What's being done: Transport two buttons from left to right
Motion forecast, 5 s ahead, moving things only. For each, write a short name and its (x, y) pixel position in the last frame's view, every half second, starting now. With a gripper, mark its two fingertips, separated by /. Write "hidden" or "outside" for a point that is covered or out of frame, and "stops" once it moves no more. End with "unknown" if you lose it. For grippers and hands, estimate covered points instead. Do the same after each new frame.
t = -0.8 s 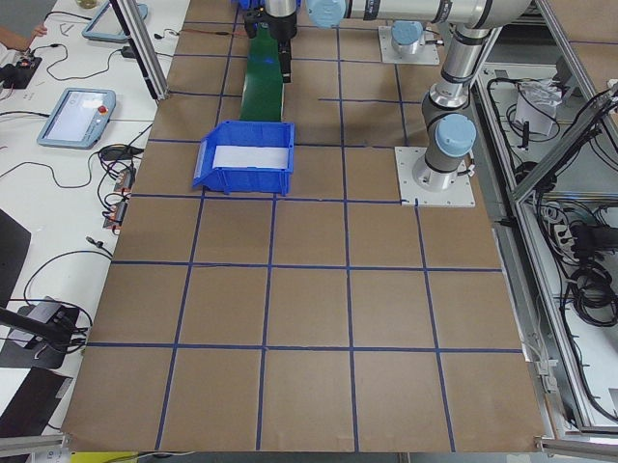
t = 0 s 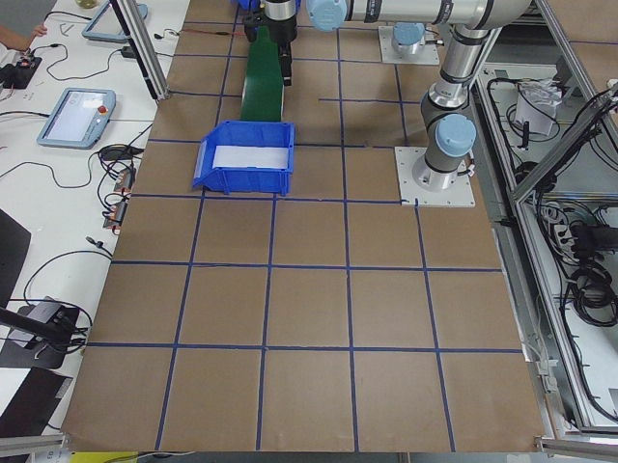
robot's right gripper: (278, 7)/(258, 7) (274, 10)/(256, 9) (266, 9)/(258, 8) outside outside outside outside outside outside outside outside

